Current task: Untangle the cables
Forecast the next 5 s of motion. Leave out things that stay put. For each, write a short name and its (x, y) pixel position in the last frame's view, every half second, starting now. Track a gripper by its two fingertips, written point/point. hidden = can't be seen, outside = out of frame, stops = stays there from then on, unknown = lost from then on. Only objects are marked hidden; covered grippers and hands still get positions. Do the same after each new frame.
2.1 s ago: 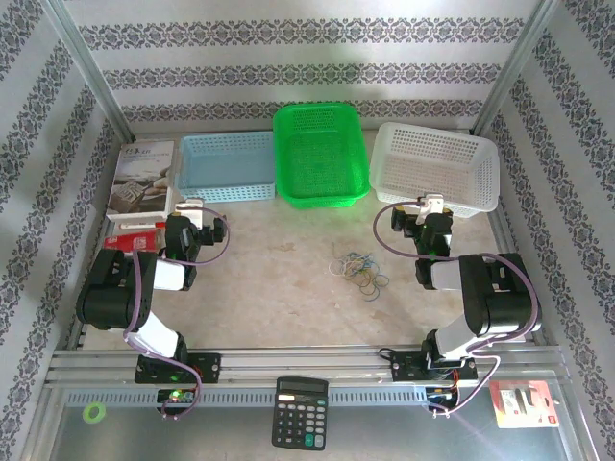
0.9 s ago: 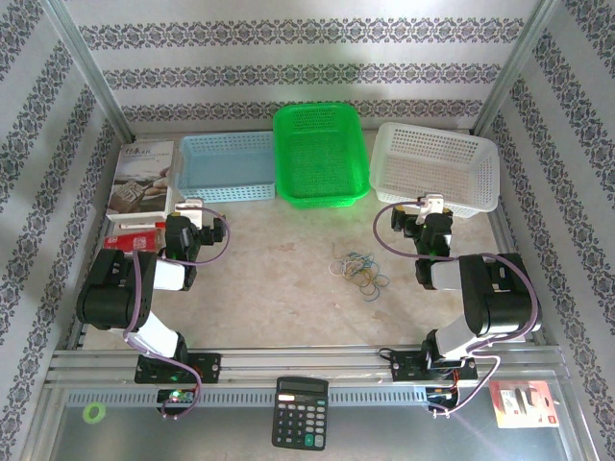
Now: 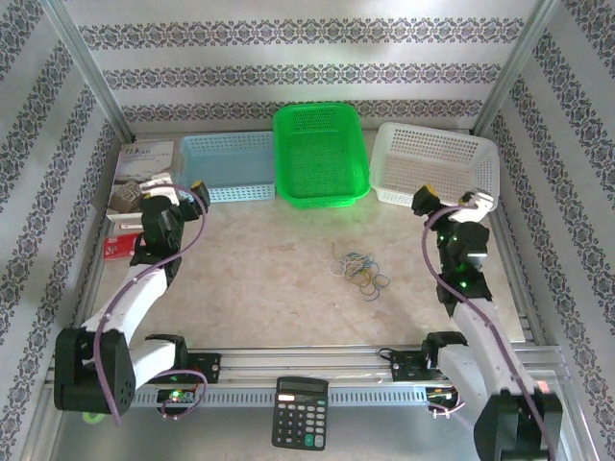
yellow cable: (354, 263) (354, 263) (354, 263) (354, 263) (354, 263) (354, 263) (351, 260) (332, 239) (331, 230) (326, 234) (322, 237)
yellow cable: (360, 277) (360, 277) (360, 277) (360, 277) (360, 277) (360, 277) (358, 273) (344, 249) (330, 242) (324, 246) (319, 251)
yellow cable: (365, 279) (365, 279) (365, 279) (365, 279) (365, 279) (365, 279) (363, 275) (350, 249) (334, 241) (328, 245) (325, 250)
blue cable: (367, 276) (367, 276) (367, 276) (367, 276) (367, 276) (367, 276) (364, 271) (344, 242) (331, 231) (325, 235) (320, 240)
blue cable: (360, 268) (360, 268) (360, 268) (360, 268) (360, 268) (360, 268) (357, 265) (338, 244) (328, 236) (323, 240) (318, 245)
white cable: (349, 267) (349, 267) (349, 267) (349, 267) (349, 267) (349, 267) (347, 265) (336, 254) (326, 246) (325, 251) (324, 256)
robot's left gripper: (161, 192)/(197, 184) (194, 210)/(224, 200) (254, 243)/(284, 242) (268, 235)/(298, 234) (269, 236)/(299, 235) (270, 237)/(300, 236) (271, 237)/(301, 235) (270, 233)/(300, 233) (273, 231)/(302, 234) (289, 236)/(315, 244) (302, 236)/(322, 244)
robot's right gripper: (428, 185)/(459, 198) (395, 206)/(411, 214) (360, 240)/(373, 242) (367, 246)/(378, 248) (365, 248)/(374, 249) (367, 250)/(372, 250) (365, 246)/(365, 246) (344, 221)/(344, 221) (337, 212)/(337, 212) (330, 216)/(330, 216) (323, 222)/(323, 222)

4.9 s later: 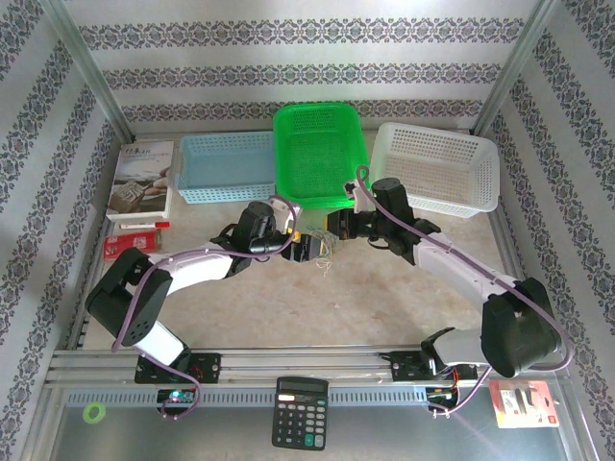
yellow cable: (322, 237) (322, 237) (322, 236) (322, 219) (322, 197) (376, 156) (396, 136) (407, 167) (406, 174) stops
yellow cable: (319, 251) (316, 254) (312, 257) (305, 260) (296, 264) (290, 265) stops
blue cable: (318, 245) (319, 249) (319, 253) (319, 256) stops
robot's left gripper: (301, 235)/(322, 244) (311, 241)/(319, 245) (312, 244)/(312, 244) (310, 250)/(310, 250) (309, 250)/(309, 250) (303, 238)/(316, 244) (291, 227)/(313, 235) (281, 221)/(306, 226) (276, 221)/(302, 224) (270, 227)/(296, 226) (276, 232)/(301, 230)
robot's right gripper: (324, 222)/(324, 222) (321, 223)/(321, 223) (322, 221)/(322, 221) (334, 194)/(334, 194) (346, 168)/(346, 168) (390, 136)/(390, 136) (410, 116)/(411, 116) (418, 134)/(423, 138) (411, 130)/(420, 137) (342, 213)/(352, 215) (336, 263)/(347, 264)

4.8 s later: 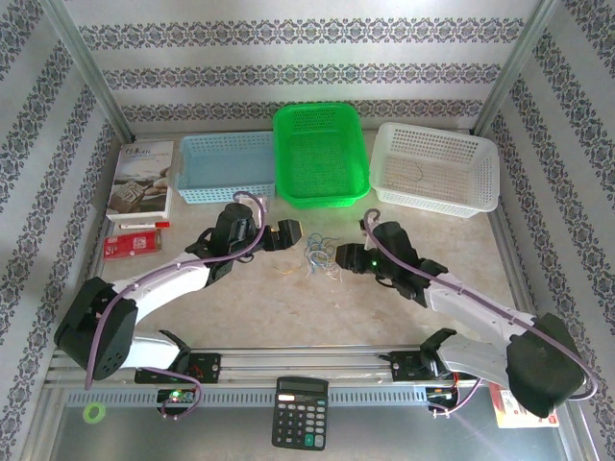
yellow cable: (329, 259) (329, 259) (326, 250) (326, 247) (327, 246) (324, 252) (325, 255) (326, 262) (328, 270) stops
blue cable: (317, 257) (317, 257) (313, 256) (313, 258) (319, 256) (315, 263) (315, 264) (313, 266) stops
white cable: (327, 263) (327, 263) (322, 258) (323, 255) (324, 252) (319, 256) (318, 259) (314, 271) (310, 283) stops
robot's left gripper: (274, 229)/(299, 228) (278, 232)/(303, 229) (278, 232)/(303, 229) (279, 230)/(303, 227) (286, 229)/(308, 231) (291, 229)/(312, 233) (286, 229)/(308, 232) stops
robot's right gripper: (337, 252)/(348, 253) (337, 267)/(347, 267) (339, 260)/(339, 260) (334, 236)/(335, 236) (331, 227)/(331, 227) (329, 230)/(329, 230) (339, 232)/(350, 233) (358, 240)/(372, 243) (351, 247)/(365, 249) (355, 254)/(366, 255) (360, 256)/(360, 256)

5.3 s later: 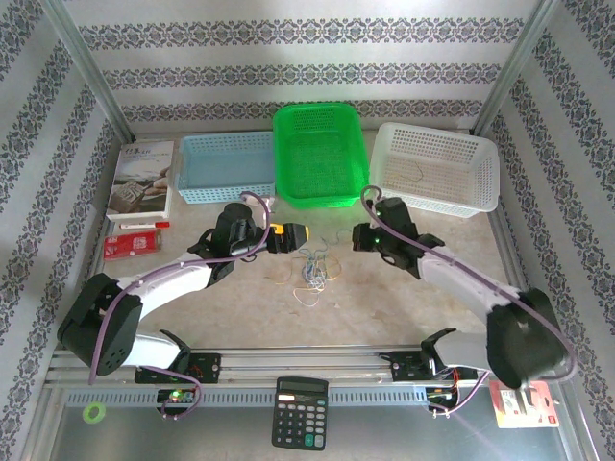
yellow cable: (328, 269) (328, 268) (324, 263) (323, 254) (330, 247) stops
blue cable: (325, 253) (322, 243) (317, 230) (315, 199) (315, 154) (325, 99) (322, 83) (317, 99) (318, 123) (319, 147) (320, 158)
blue cable: (310, 268) (310, 268) (308, 265) (304, 256) (304, 252) stops
white cable: (310, 283) (310, 283) (309, 280) (308, 271) (314, 264) stops
robot's left gripper: (284, 228)/(307, 231) (295, 212)/(316, 220) (307, 213)/(324, 221) (311, 224)/(321, 228) (310, 232)/(318, 235) (308, 242)/(315, 243) (304, 232)/(317, 236) (292, 220)/(312, 229) (283, 219)/(305, 228) (280, 212)/(304, 218) (284, 198)/(311, 201)
robot's right gripper: (355, 233)/(355, 233) (344, 202)/(344, 202) (329, 193)/(330, 193) (328, 152)/(328, 152) (341, 89)/(341, 89) (367, 15)/(367, 15) (357, 14)/(358, 14) (330, 73)/(330, 73) (324, 113)/(324, 113) (324, 117)/(324, 117) (321, 125)/(322, 126)

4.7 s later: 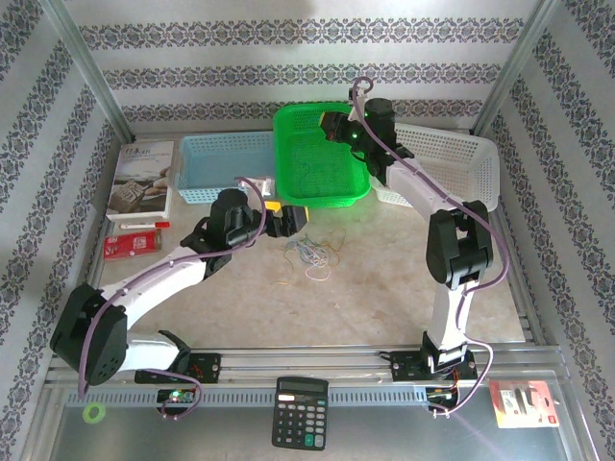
yellow cable: (285, 264) (285, 264) (285, 264) (285, 264) (285, 264) hidden hidden hidden hidden (289, 244) (293, 228)
robot's left gripper: (281, 205)/(306, 210) (285, 202)/(312, 204) (275, 201)/(302, 200) (254, 211)/(278, 205) (249, 216)/(273, 208) (230, 208)/(252, 195) (227, 208)/(248, 194) (227, 208)/(248, 193) (226, 206)/(246, 192) (230, 215)/(249, 202) (271, 221)/(288, 220)
robot's right gripper: (323, 117)/(323, 117) (319, 130)/(327, 132) (316, 144)/(327, 145) (316, 205)/(329, 203) (295, 259)/(308, 251) (271, 289)/(281, 272) (274, 293)/(281, 276) (275, 285)/(279, 276) (272, 280)/(272, 280) (274, 232)/(274, 232) (299, 205)/(300, 205)

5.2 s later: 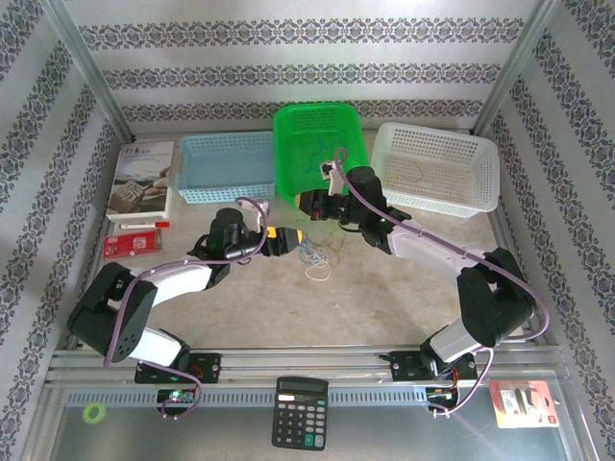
yellow cable: (295, 220) (295, 216) (306, 203) (348, 190) (391, 177) (425, 167) (428, 171) stops
robot's left gripper: (282, 231)/(301, 234) (291, 226)/(306, 229) (295, 228)/(305, 230) (293, 225)/(310, 228) (292, 203)/(314, 203) (291, 186)/(317, 179) (296, 174)/(321, 159) (288, 137)/(313, 110) (274, 107)/(299, 76) (263, 102)/(286, 70) (266, 110)/(289, 78)
robot's right gripper: (296, 200)/(297, 200) (294, 191)/(294, 191) (298, 168)/(298, 168) (374, 123)/(374, 123) (433, 110)/(434, 110) (429, 122)/(430, 122) (441, 119)/(448, 127) (387, 136)/(397, 143) (327, 212)/(340, 215) (317, 242)/(331, 241) (321, 244)/(335, 242)

